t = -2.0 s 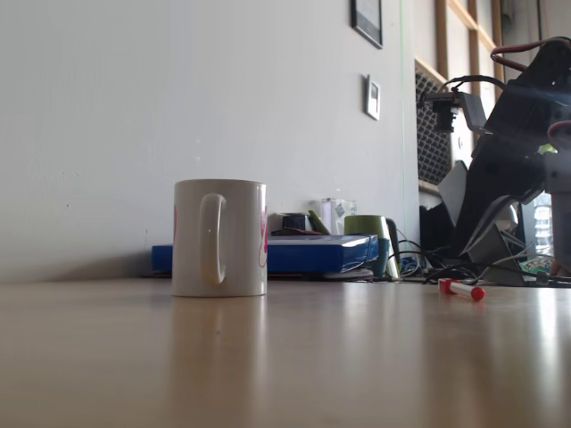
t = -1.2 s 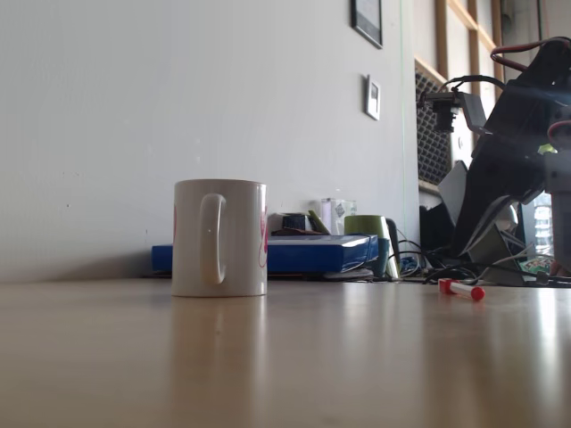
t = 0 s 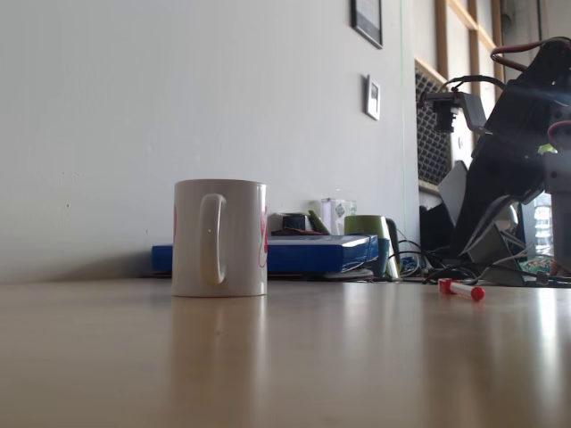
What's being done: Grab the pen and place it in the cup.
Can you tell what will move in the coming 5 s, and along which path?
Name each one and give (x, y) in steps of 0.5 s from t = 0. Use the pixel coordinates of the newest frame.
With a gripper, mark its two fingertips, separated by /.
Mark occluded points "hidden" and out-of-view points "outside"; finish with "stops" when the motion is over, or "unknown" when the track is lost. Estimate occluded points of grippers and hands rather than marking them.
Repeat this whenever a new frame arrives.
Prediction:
gripper: (429, 236)/(429, 236) (432, 243)/(432, 243) (405, 224)/(405, 224) (396, 209)/(396, 209) (413, 231)/(417, 236) (417, 257)/(428, 267) (411, 263)/(423, 272) (423, 279)/(436, 285) (430, 299)/(443, 304) (420, 305)/(432, 311) (422, 305)/(433, 312)

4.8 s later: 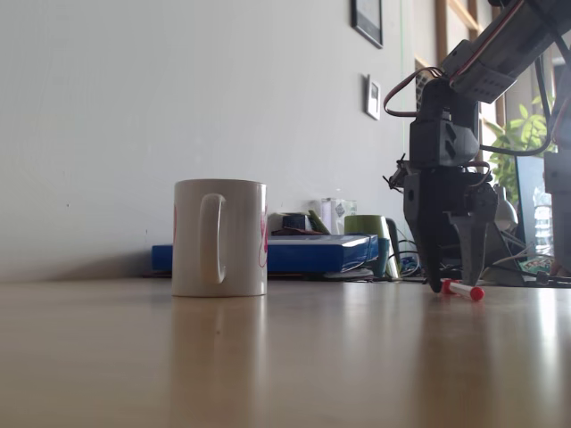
red and white marker pen: (460, 289) (460, 289) (460, 289) (459, 289) (458, 289) (456, 289) (412, 192) (361, 90) (323, 62) (277, 77) (228, 96)
gripper: (421, 305)/(432, 312) (423, 306)/(434, 312) (434, 312)/(447, 317) (434, 312)/(446, 317) (437, 312)/(441, 314) (435, 311)/(438, 312) (389, 226)/(391, 228) (353, 70)/(354, 74) (324, 52)/(323, 58) (286, 72)/(284, 78) (234, 85)/(233, 91)

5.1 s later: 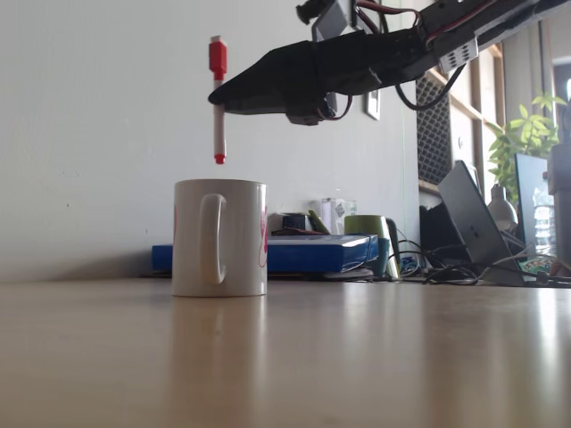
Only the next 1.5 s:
red and white marker pen: (219, 99) (222, 115) (225, 130) (228, 146)
gripper: (226, 93)/(225, 100) (231, 100)/(230, 106) (235, 131)/(234, 137) (233, 132)/(232, 138)

